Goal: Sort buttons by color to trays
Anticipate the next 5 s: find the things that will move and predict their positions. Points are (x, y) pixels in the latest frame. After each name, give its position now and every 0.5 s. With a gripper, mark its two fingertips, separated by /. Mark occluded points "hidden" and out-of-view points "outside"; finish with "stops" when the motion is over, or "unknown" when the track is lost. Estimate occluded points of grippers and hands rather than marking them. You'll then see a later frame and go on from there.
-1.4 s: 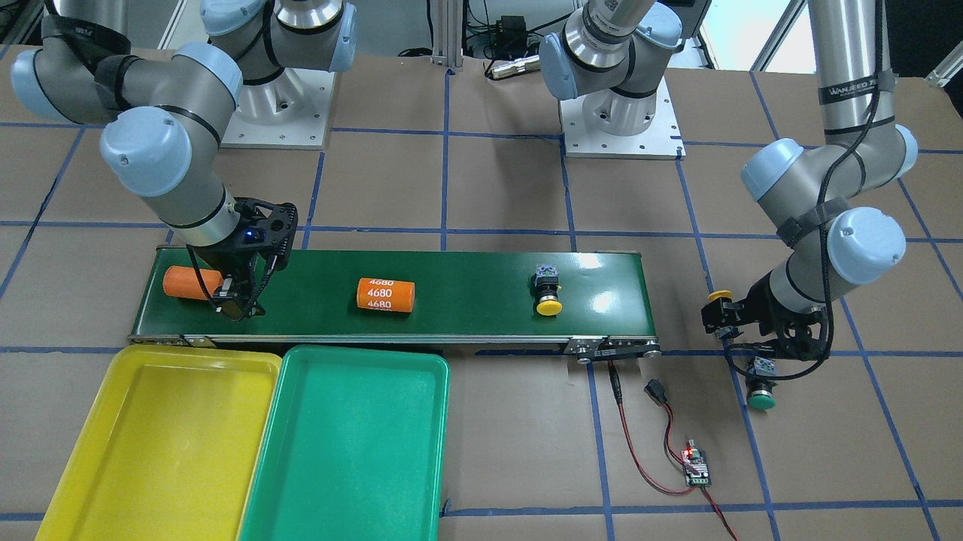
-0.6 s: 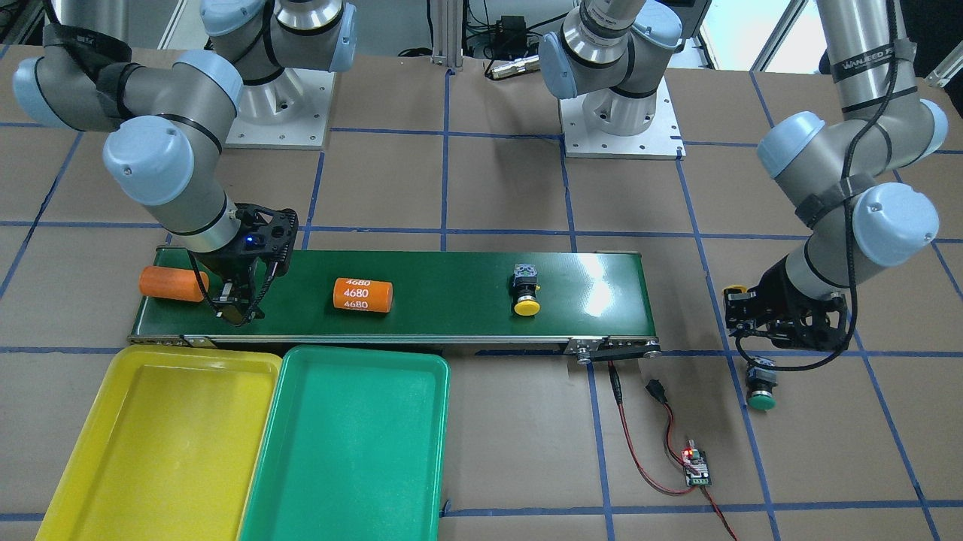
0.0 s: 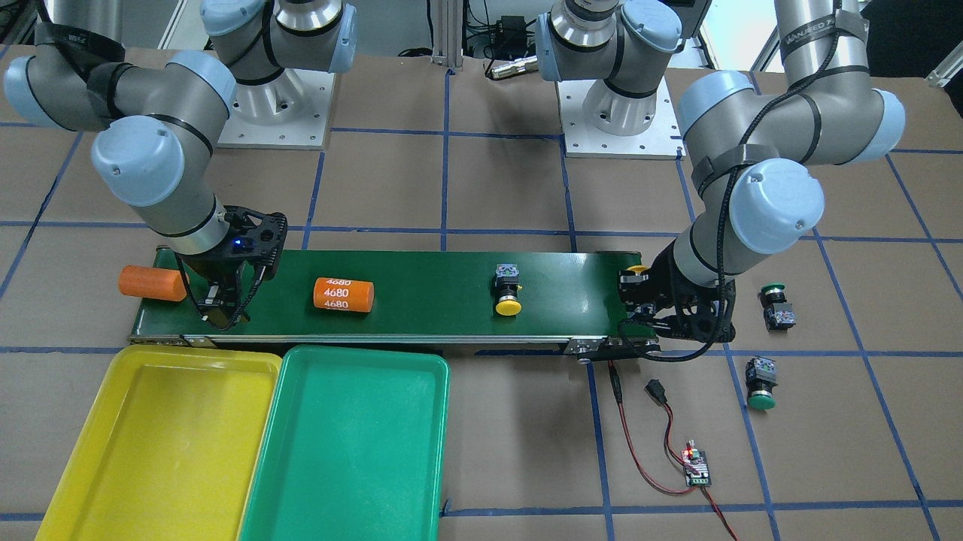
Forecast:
plain orange cylinder: (150, 283) (128, 283) (105, 284) (90, 286) (84, 289) stops
orange cylinder marked 4680: (343, 295) (332, 293) (320, 292) (309, 290) (298, 286) (286, 284) (273, 285) (260, 285) (247, 284) (234, 284) (221, 284)
yellow push button: (507, 290) (496, 289) (484, 289) (472, 289) (460, 289) (448, 289) (436, 289) (424, 289) (412, 289) (400, 289) (390, 289)
yellow push button: (638, 290) (624, 289) (609, 289) (596, 289) (584, 290) (573, 290) (561, 289) (550, 289) (538, 289) (527, 289) (516, 289)
green push button: (776, 307) (776, 307) (776, 307) (776, 307) (776, 307) (776, 307) (776, 307) (776, 307) (776, 307) (759, 307) (733, 307)
robot's left gripper: (648, 306)/(628, 305) (634, 298)/(613, 296) (662, 296)/(609, 291) (741, 279)/(677, 277) (834, 276)/(776, 273) (817, 299)/(764, 292) (805, 315)/(754, 308) (808, 321)/(759, 314) (794, 322)/(763, 317) (795, 335)/(772, 331) (749, 329)/(724, 324)
robot's right gripper: (260, 264)/(246, 314) (252, 268)/(236, 318) (245, 284)/(229, 336) (246, 281)/(230, 333) (237, 274)/(222, 326) (238, 269)/(224, 320) (255, 261)/(241, 312) (265, 260)/(257, 311) (270, 261)/(265, 312) (265, 268)/(255, 319) (267, 277)/(238, 326)

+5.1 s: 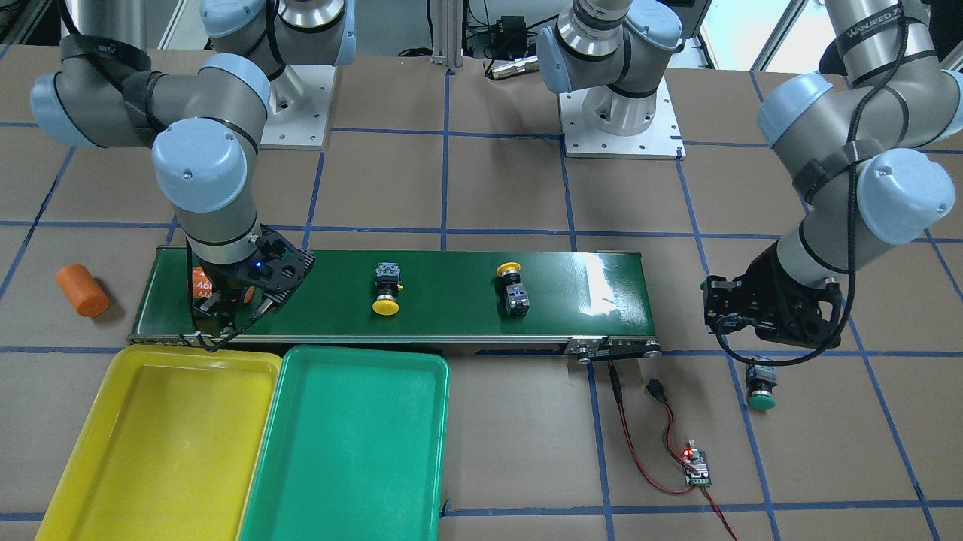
orange cylinder marked 4680: (218, 284) (205, 284) (191, 284) (181, 284) (170, 283) (156, 283) (140, 283) (115, 272) hidden hidden hidden
yellow push button: (387, 289) (375, 289) (362, 289) (350, 289) (339, 289) (326, 290) (311, 293) (259, 327) (210, 402) (199, 435) (205, 446)
yellow push button: (513, 289) (501, 289) (489, 289) (476, 289) (466, 289) (454, 289) (439, 289) (427, 289) (417, 289) (405, 288) (391, 288)
green push button: (727, 307) (682, 298) (637, 290) (617, 291) (606, 292) (594, 292) (581, 292) (568, 292) (558, 292) (546, 292) (532, 292)
green push button: (761, 383) (761, 383) (761, 383) (761, 383) (761, 383) (761, 383) (761, 383) (761, 383) (766, 382) (754, 364) (735, 339)
robot's left gripper: (729, 323)/(704, 319) (652, 299)/(629, 296) (640, 299)/(617, 296) (655, 301)/(614, 296) (730, 325)/(672, 314) (787, 365)/(730, 344) (802, 380)/(748, 357) (792, 388)/(742, 366) (776, 383)/(754, 374) (775, 362)/(752, 354) (740, 336)/(717, 329)
robot's right gripper: (272, 279)/(235, 324) (299, 291)/(241, 315) (309, 299)/(250, 300) (331, 299)/(276, 293) (348, 291)/(295, 284) (354, 287)/(304, 281) (334, 291)/(310, 288) (291, 319)/(266, 314) (225, 416)/(197, 413) (229, 444)/(187, 446) (237, 400)/(171, 405)

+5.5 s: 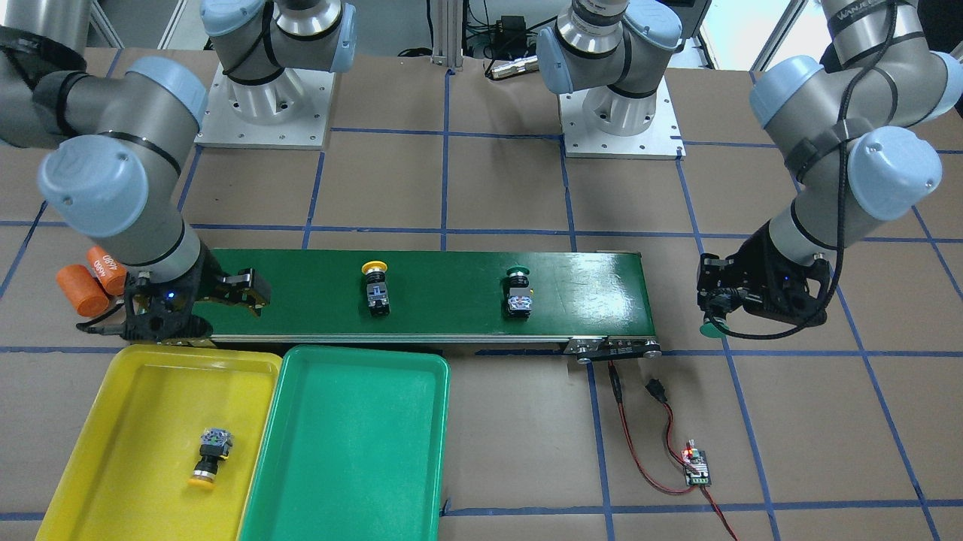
yellow push button: (376, 287) (362, 288) (349, 288) (335, 288) (320, 289) (258, 349) (215, 400) (205, 426) stops
green push button: (518, 292) (504, 292) (491, 292) (478, 292) (463, 292) (449, 292) (437, 292) (424, 292) (412, 292) (402, 292) (391, 292)
green push button: (715, 311) (689, 307) (663, 303) (638, 299) (627, 306) (616, 307) (604, 306) (591, 305) (579, 305) (569, 305) (558, 305)
robot's left gripper: (718, 301)/(694, 295) (679, 279)/(656, 275) (652, 280)/(629, 275) (642, 290)/(620, 289) (646, 293)/(617, 291) (672, 251)/(616, 246) (719, 144)/(653, 137) (731, 99)/(661, 94) (689, 128)/(621, 119) (670, 141)/(603, 131) (673, 144)/(605, 134)
robot's right gripper: (263, 301)/(201, 304) (301, 290)/(246, 287) (345, 278)/(291, 275) (355, 284)/(304, 280) (330, 301)/(308, 299) (277, 339)/(254, 338) (218, 426)/(194, 428) (221, 431)/(170, 434) (243, 383)/(176, 389) (280, 314)/(213, 321) (308, 281)/(248, 288)

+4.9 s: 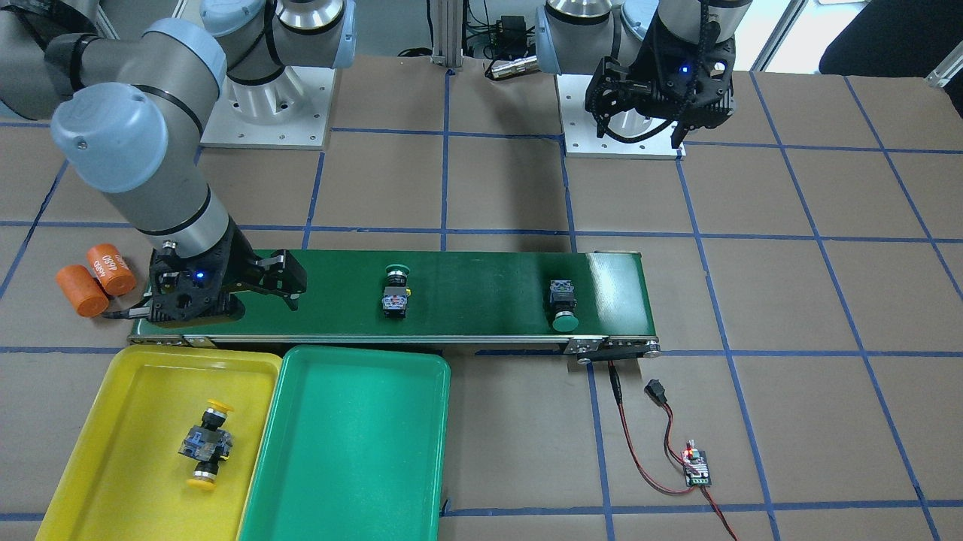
green push button: (396, 292) (379, 292) (364, 292) (351, 292) (339, 292) (328, 292) (317, 292) (310, 338) (303, 389) (303, 421) (311, 426)
green push button: (563, 305) (547, 305) (533, 305) (520, 305) (507, 305) (496, 305) (486, 305) (471, 305) (456, 305) (442, 305) (429, 305)
robot's left gripper: (671, 144)/(603, 134) (679, 144)/(611, 135) (678, 152)/(610, 143) (674, 160)/(607, 151) (672, 164)/(605, 155) (673, 163)/(606, 154) (679, 155)/(610, 147) stops
robot's right gripper: (305, 288)/(242, 295) (312, 281)/(254, 286) (325, 287)/(271, 287) (339, 281)/(287, 280) (349, 276)/(297, 275) (344, 278)/(291, 276) (341, 286)/(292, 284) (323, 298)/(299, 297) (314, 360)/(288, 359) (326, 414)/(281, 413) (319, 361)/(257, 360)

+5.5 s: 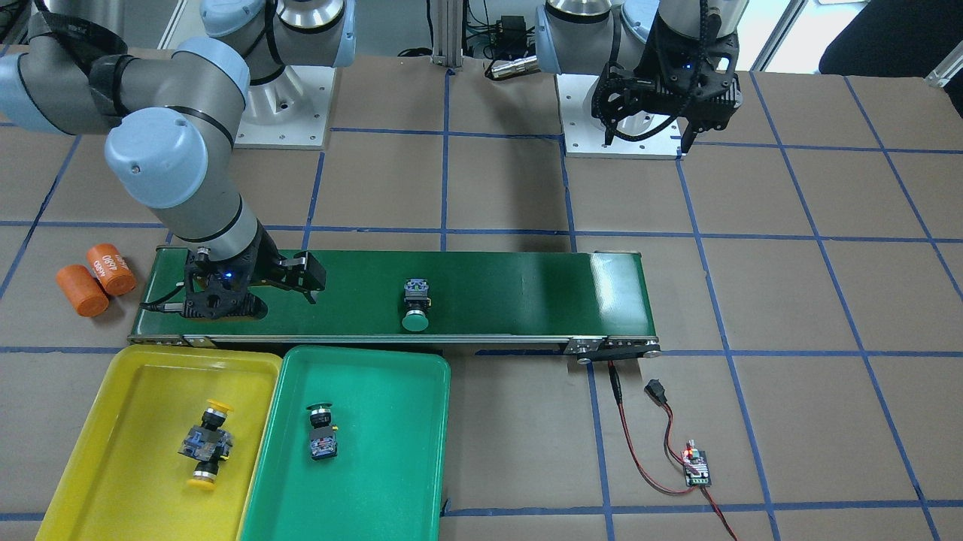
green push button: (415, 305) (402, 305) (388, 305) (374, 305) (360, 305) (346, 305) (329, 330) (329, 380) (363, 424) (397, 439) (397, 439)
robot's right gripper: (312, 295)/(253, 298) (313, 300)/(256, 301) (324, 302)/(269, 298) (345, 298)/(291, 295) (374, 291)/(320, 289) (364, 297)/(318, 294) (336, 317)/(311, 316) (338, 397)/(312, 397) (342, 396)/(278, 400) (274, 270)/(194, 276) (263, 181)/(187, 189)

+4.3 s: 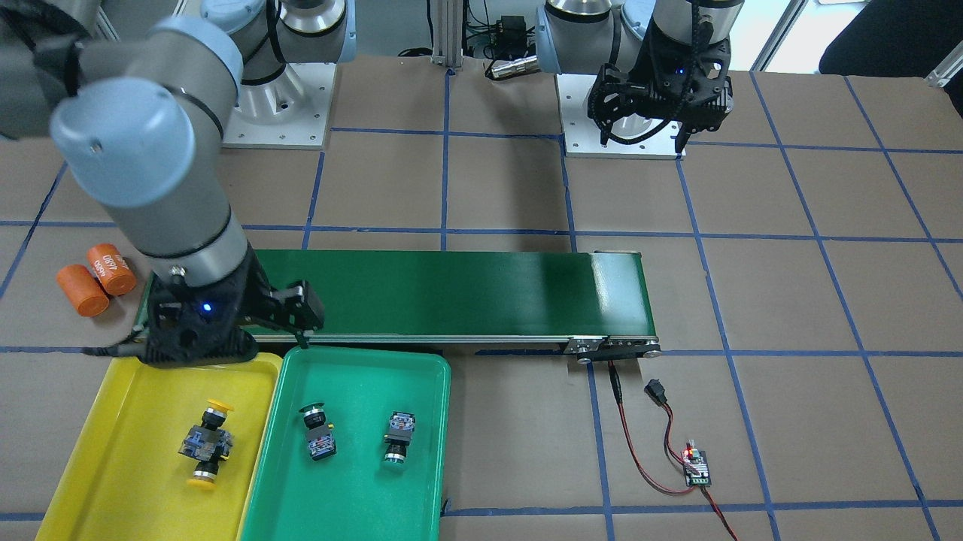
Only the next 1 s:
robot's right gripper: (304, 337)/(228, 344) (257, 196)/(178, 204) (269, 176)/(194, 185)

